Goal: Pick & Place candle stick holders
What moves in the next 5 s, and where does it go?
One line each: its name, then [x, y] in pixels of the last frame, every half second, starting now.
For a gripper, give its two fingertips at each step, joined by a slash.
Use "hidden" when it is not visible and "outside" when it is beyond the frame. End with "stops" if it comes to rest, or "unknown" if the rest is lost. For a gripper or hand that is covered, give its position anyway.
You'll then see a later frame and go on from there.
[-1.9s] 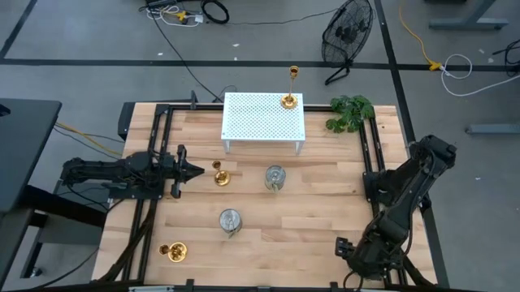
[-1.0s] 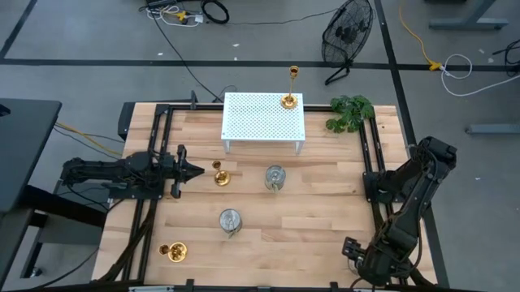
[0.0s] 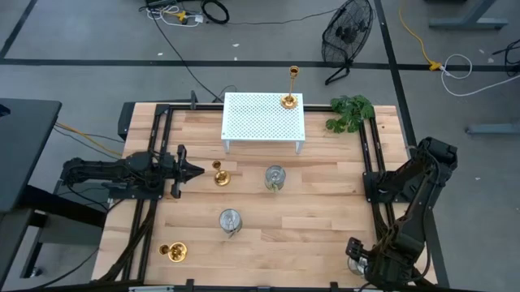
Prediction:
glass jar candle holder: [357, 264] [357, 264] [357, 264] [357, 264] [357, 263] [355, 261] [348, 257] [340, 254] stops
robot's right gripper: [383, 274]/[359, 262] [377, 272]/[354, 260] [371, 267]/[358, 260] [364, 267]/[363, 266] [362, 263]/[362, 263] [358, 260]/[358, 260] [350, 254]/[350, 254] [340, 247]/[340, 247] [345, 249]/[341, 245] [349, 256]/[336, 243] [356, 261]/[338, 245]

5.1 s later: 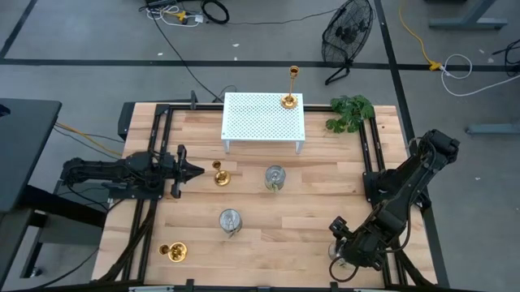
glass jar candle holder: [339, 253] [339, 253] [339, 253] [339, 253] [339, 253] [339, 253] [339, 253] [337, 252] [334, 251] [330, 249] [320, 233]
robot's right gripper: [357, 261]/[338, 245] [358, 262]/[338, 244] [358, 263]/[338, 244] [357, 265]/[337, 248] [355, 264]/[335, 246] [356, 261]/[336, 244] [354, 262]/[335, 245] [352, 263]/[333, 246] [351, 263]/[333, 247] [343, 260]/[326, 242] [331, 242]/[318, 222]

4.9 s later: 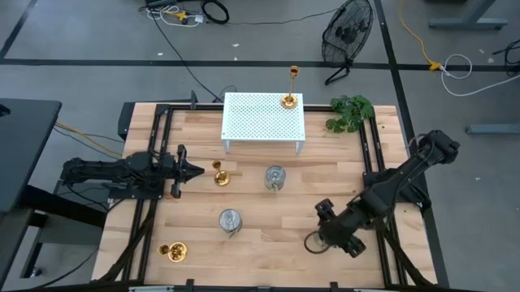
glass jar candle holder: [323, 238] [310, 213] [304, 198] [297, 184] [292, 168] [290, 147] [290, 131] [289, 126] [288, 125] [289, 125] [291, 122]
robot's right gripper: [334, 247]/[320, 227] [318, 222]/[308, 201] [304, 201]/[298, 180] [295, 188]/[294, 168] [291, 179]/[294, 160] [287, 152]/[293, 134] [286, 133]/[294, 116] [285, 129]/[293, 114] [284, 128]/[293, 112] [283, 128]/[292, 111] [286, 123]/[295, 105]

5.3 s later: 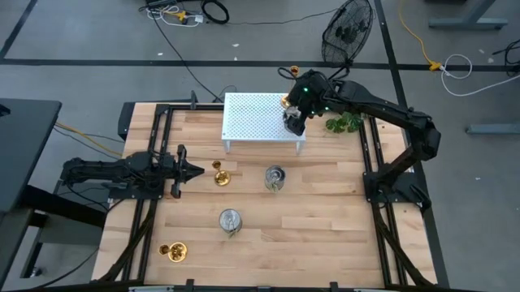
tall gold candlestick holder: [291, 90] [291, 90] [291, 90] [291, 90] [291, 90] [291, 90] [292, 89] [292, 89] [292, 89] [292, 85] [288, 80]
robot's right gripper: [284, 123]/[293, 105] [287, 106]/[299, 90] [294, 90]/[307, 74] [291, 88]/[303, 73] [285, 87]/[296, 73] [286, 85]/[294, 76] [288, 84]/[294, 77] [288, 83]/[292, 79] [288, 81]/[290, 79] [289, 79]/[289, 79] [284, 75]/[284, 75]

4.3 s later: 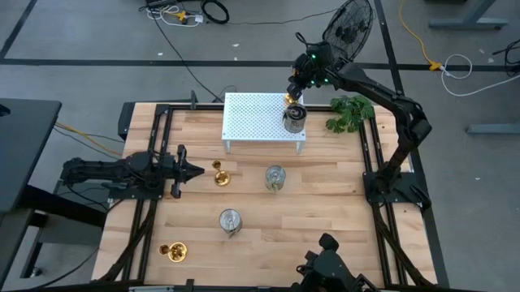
tall gold candlestick holder: [293, 88] [290, 82] [286, 77] [279, 75] [271, 76] [260, 81] [254, 89] [253, 98] stops
robot's right gripper: [289, 80]/[289, 79] [286, 79]/[286, 78] [283, 67]/[283, 67] [278, 68]/[278, 67] [268, 64]/[268, 64] [254, 71]/[254, 70] [248, 81]/[249, 81] [248, 90]/[249, 90] stops

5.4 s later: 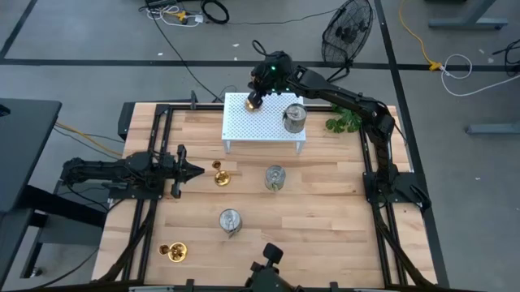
robot's right gripper: [248, 85]/[249, 85] [249, 85]/[249, 84] [249, 85]/[250, 84] [248, 85]/[251, 82] [247, 88]/[253, 79] [252, 90]/[260, 78] [263, 91]/[270, 79] [275, 102]/[278, 95] [286, 97]/[286, 97] [291, 103]/[291, 103] [293, 108]/[293, 108]

